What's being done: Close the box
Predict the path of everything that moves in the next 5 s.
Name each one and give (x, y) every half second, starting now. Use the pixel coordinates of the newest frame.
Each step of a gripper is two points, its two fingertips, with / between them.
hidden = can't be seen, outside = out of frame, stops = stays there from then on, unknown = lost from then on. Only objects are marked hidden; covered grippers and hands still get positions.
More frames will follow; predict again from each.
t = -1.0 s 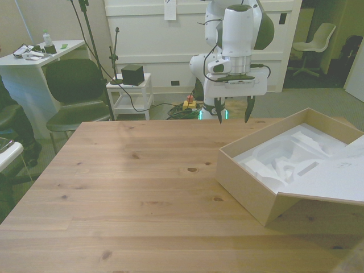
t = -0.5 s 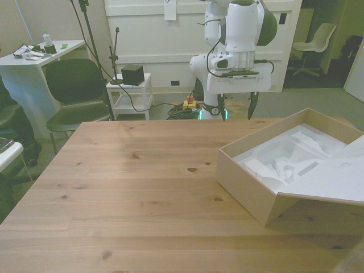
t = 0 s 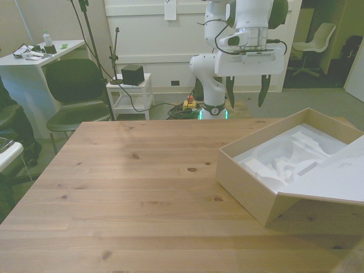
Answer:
robot gripper: (233, 109)/(259, 107) (249, 105)/(278, 104) (268, 112)/(296, 111) (292, 107)/(319, 107) (315, 102)/(342, 102) (339, 99)/(361, 99) (363, 104)/(363, 104) outside outside outside outside

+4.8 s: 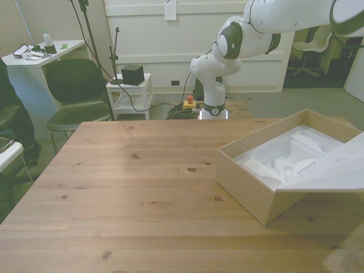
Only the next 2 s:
cardboard box with hinged lid: (296, 165) (290, 161) (293, 154) (290, 156) (288, 158)
robot gripper: outside outside (355, 124)/(363, 125) (333, 99)/(349, 102) (316, 78)/(337, 83)

